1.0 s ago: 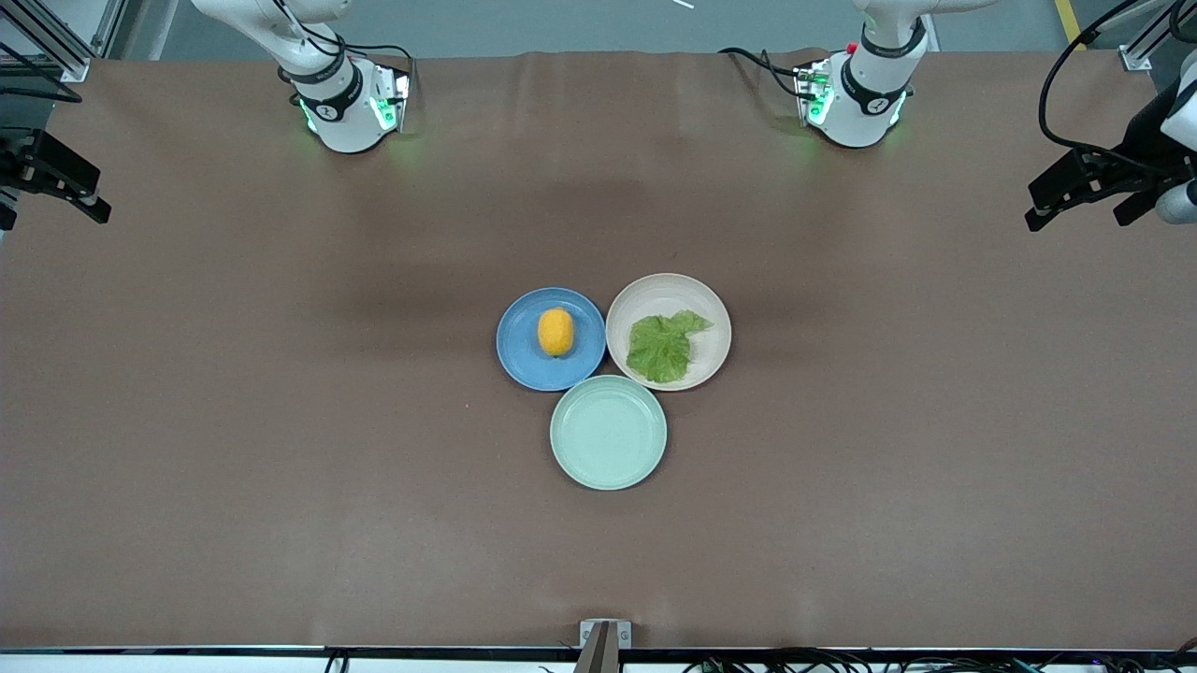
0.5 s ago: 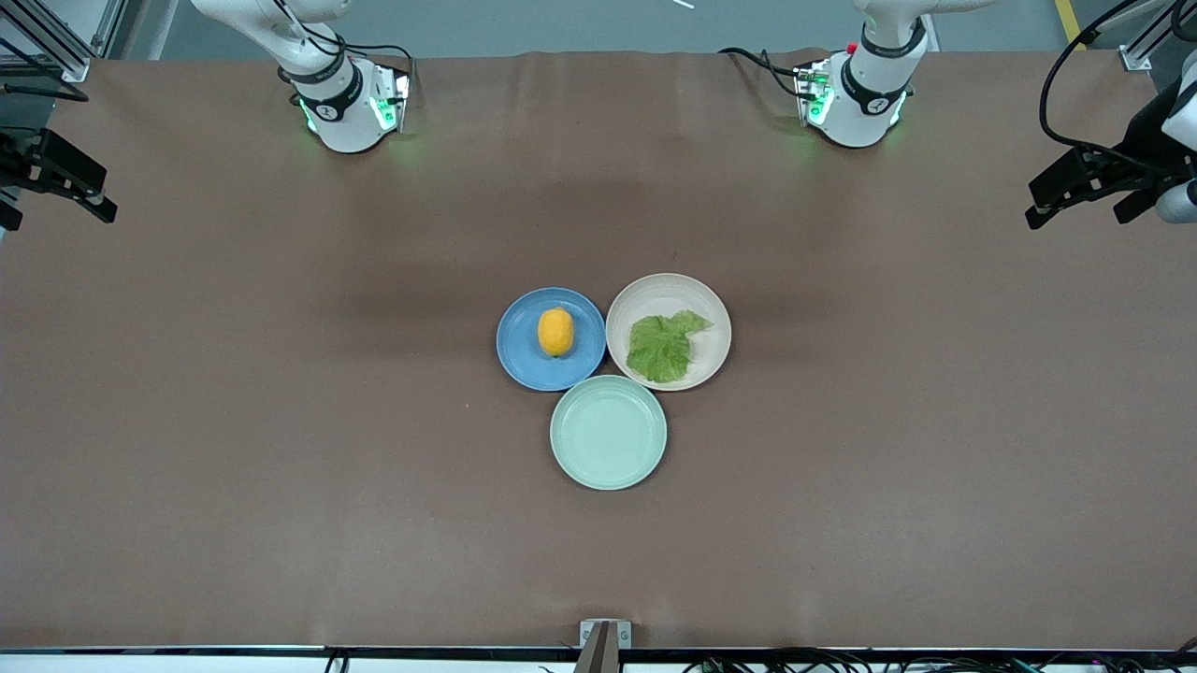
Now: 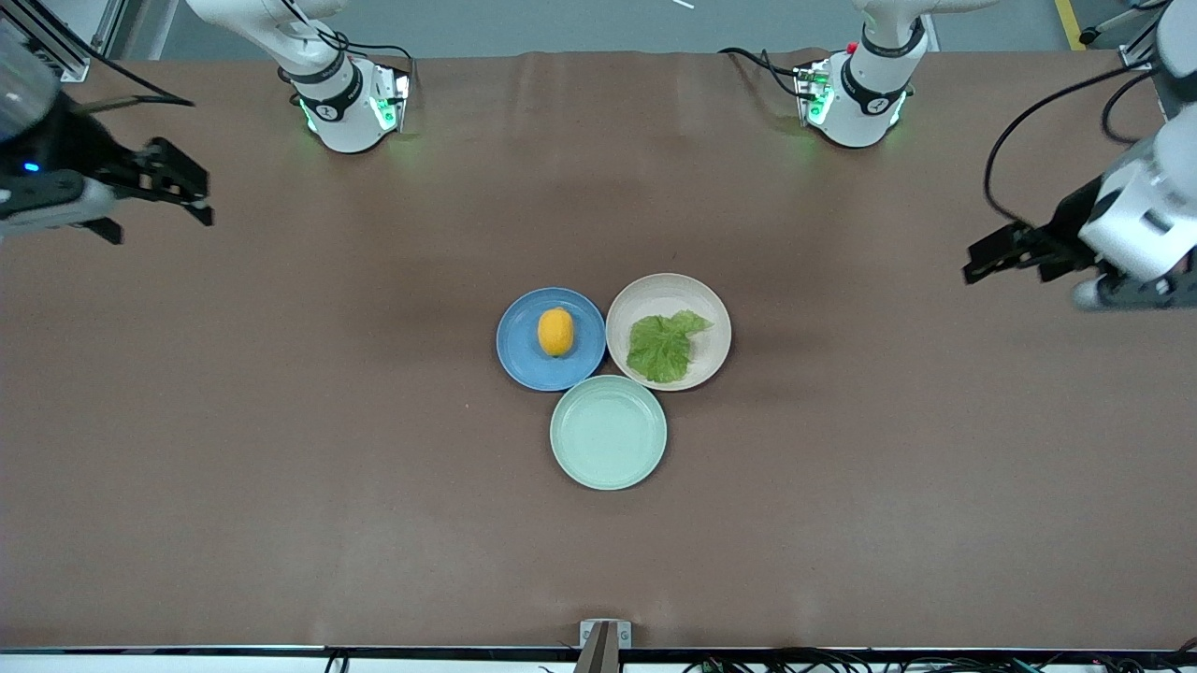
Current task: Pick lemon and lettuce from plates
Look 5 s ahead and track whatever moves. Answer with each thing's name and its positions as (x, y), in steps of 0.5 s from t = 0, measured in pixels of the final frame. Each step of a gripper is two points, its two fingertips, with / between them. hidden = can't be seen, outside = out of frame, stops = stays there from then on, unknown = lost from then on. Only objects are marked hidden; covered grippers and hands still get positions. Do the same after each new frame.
yellow lemon: (556, 333) (556, 333) (556, 333) (556, 333) (556, 333) (552, 332) (533, 330) (466, 342) (320, 375) (287, 383) (293, 383)
green lettuce leaf: (664, 346) (664, 346) (664, 346) (664, 346) (664, 346) (680, 346) (757, 348) (821, 359) (867, 385) (876, 397) (874, 398)
robot's left gripper: (967, 279)/(1035, 277) (822, 342)/(881, 335) (716, 358)/(763, 346) (686, 367)/(721, 358) (675, 361)/(703, 351) (676, 355)/(687, 350) (710, 364)/(712, 363) (868, 368)/(870, 367) (897, 398)/(898, 396) (900, 408)/(919, 385) (1002, 390)/(1044, 347)
robot's right gripper: (126, 236)/(209, 219) (294, 234)/(367, 210) (485, 261)/(544, 249) (530, 301)/(581, 294) (533, 329)/(581, 322) (539, 335)/(576, 330) (544, 337)/(576, 333) (419, 334)/(457, 330) (260, 376)/(295, 376) (278, 385)/(309, 386) (272, 382)/(310, 382)

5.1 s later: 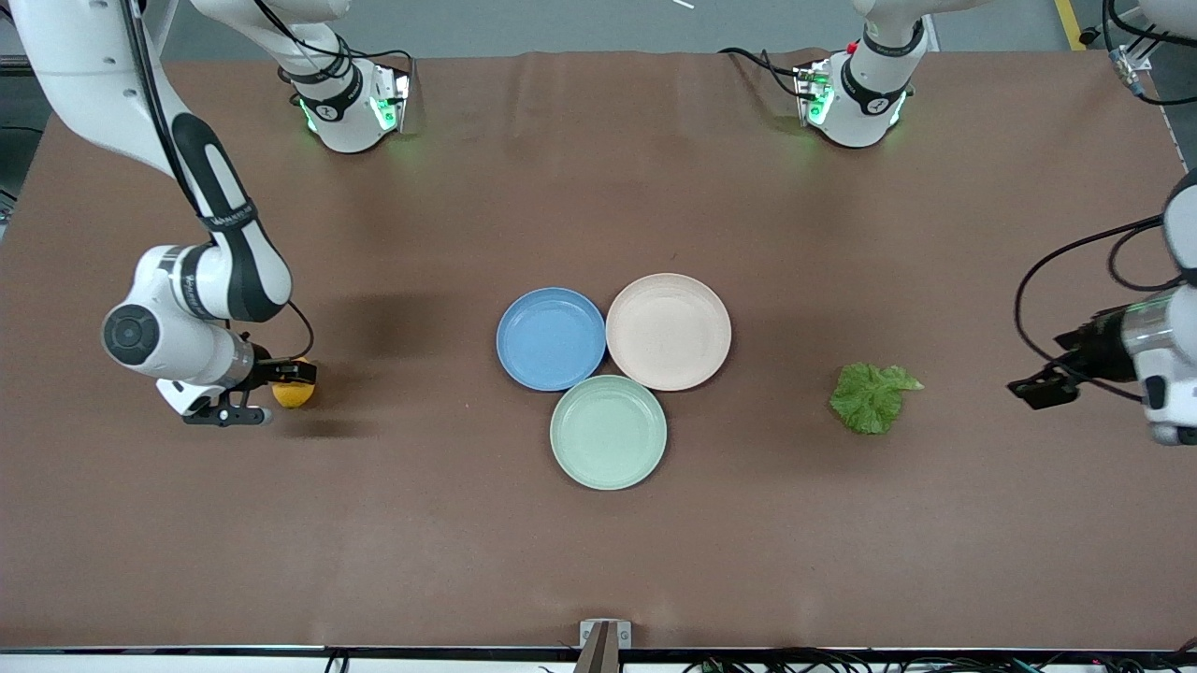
robot's left gripper: (1018, 389)/(1060, 346) (1103, 323)/(1167, 294) (1072, 265)/(1148, 249) (1056, 239)/(1132, 225) (1042, 221)/(1118, 208) (1047, 220)/(1123, 205) (1039, 217)/(1115, 204) (1052, 227)/(1129, 214) (1037, 220)/(1116, 209) (1006, 222)/(1085, 215) (1003, 209)/(1085, 206)
robot's right gripper: (266, 378)/(308, 378) (167, 296)/(229, 294) (93, 251)/(167, 248) (72, 253)/(149, 250) (57, 252)/(136, 249) stops

